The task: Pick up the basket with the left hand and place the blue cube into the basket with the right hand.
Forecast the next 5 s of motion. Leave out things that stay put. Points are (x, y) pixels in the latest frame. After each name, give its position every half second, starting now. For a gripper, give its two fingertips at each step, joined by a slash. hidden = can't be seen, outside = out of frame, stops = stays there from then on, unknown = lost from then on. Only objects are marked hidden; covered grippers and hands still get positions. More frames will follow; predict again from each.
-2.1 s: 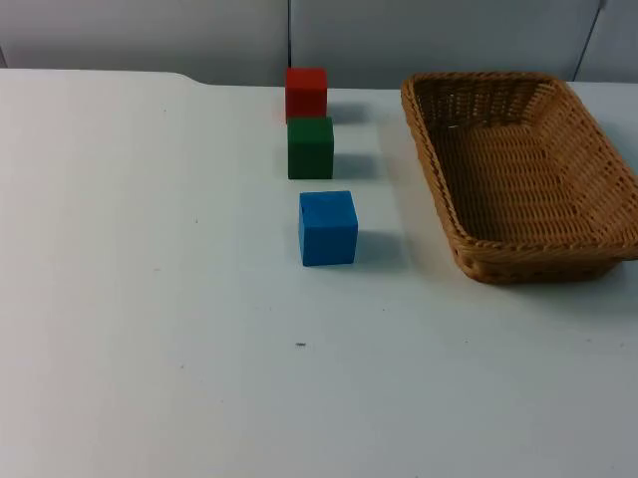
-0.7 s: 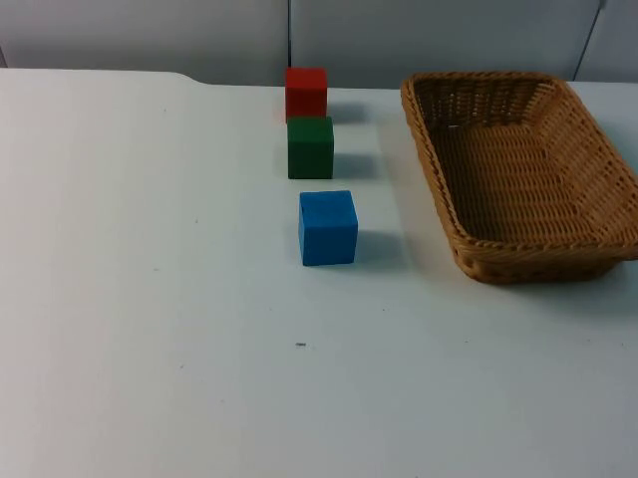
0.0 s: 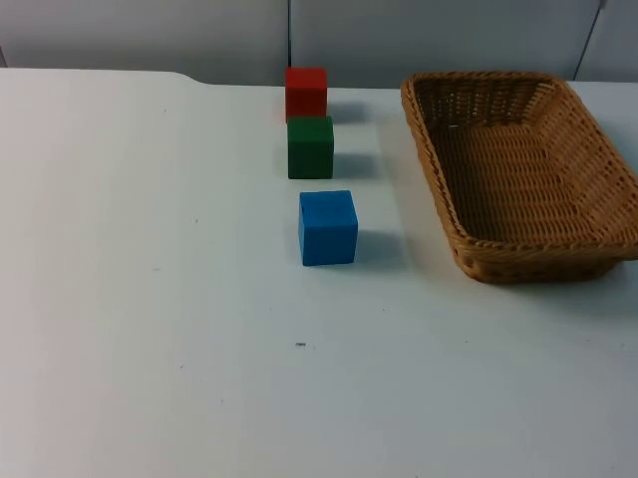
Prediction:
wicker basket: (522, 176) (522, 176) (522, 176) (522, 176) (522, 176) (522, 176) (522, 176) (522, 176) (522, 176) (522, 176) (535, 175)
left gripper: outside outside (373, 52)/(487, 37) (395, 123)/(503, 108) (397, 175)/(501, 165) (406, 199)/(510, 192) (412, 220)/(518, 217) (412, 226)/(513, 222) (415, 230)/(512, 224) (421, 232)/(518, 226) (442, 221)/(515, 216)

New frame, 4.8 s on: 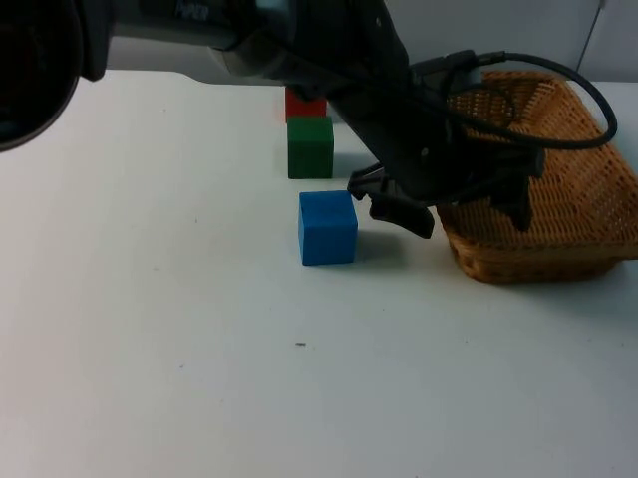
wicker basket: (522, 176) (556, 177) (579, 164) (530, 42) (402, 47) (188, 77) (93, 140) (55, 164) (56, 158) (55, 152) (54, 138)
left gripper: (429, 234)/(524, 228) (459, 205)/(502, 202) (466, 165)/(481, 165) (402, 48)/(422, 48) (260, 61)/(285, 58) (60, 90)/(88, 85) outside outside outside outside outside

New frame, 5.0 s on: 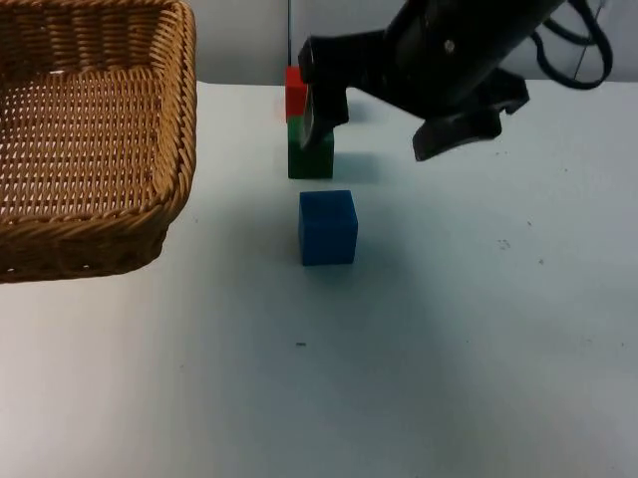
wicker basket: (54, 138) (54, 138) (54, 138) (54, 135) (55, 135) (86, 147) (76, 133) (77, 141) stops
blue cube: (328, 228) (328, 228) (328, 228) (333, 193) (341, 32) hidden (119, 18) (100, 103) (97, 132) (94, 140) (93, 138)
right gripper: (306, 145)/(418, 155) (282, 207)/(386, 213) (290, 228)/(379, 226) (304, 231)/(363, 229) outside outside (82, 22)/(174, 16) (66, 114)/(147, 104) (62, 146)/(146, 132) (30, 101)/(145, 74) outside

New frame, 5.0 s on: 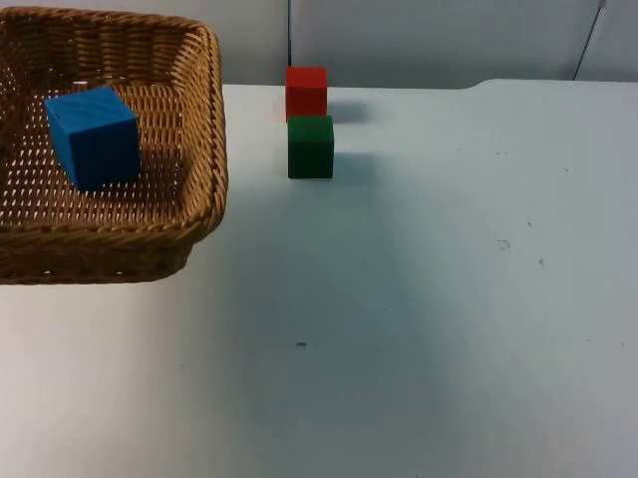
wicker basket: (78, 145) (78, 152) (80, 183) (84, 222) (83, 234) (81, 237) stops
blue cube: (93, 138) (95, 146) (95, 180) (98, 219) (97, 230) (93, 233) (89, 235) stops

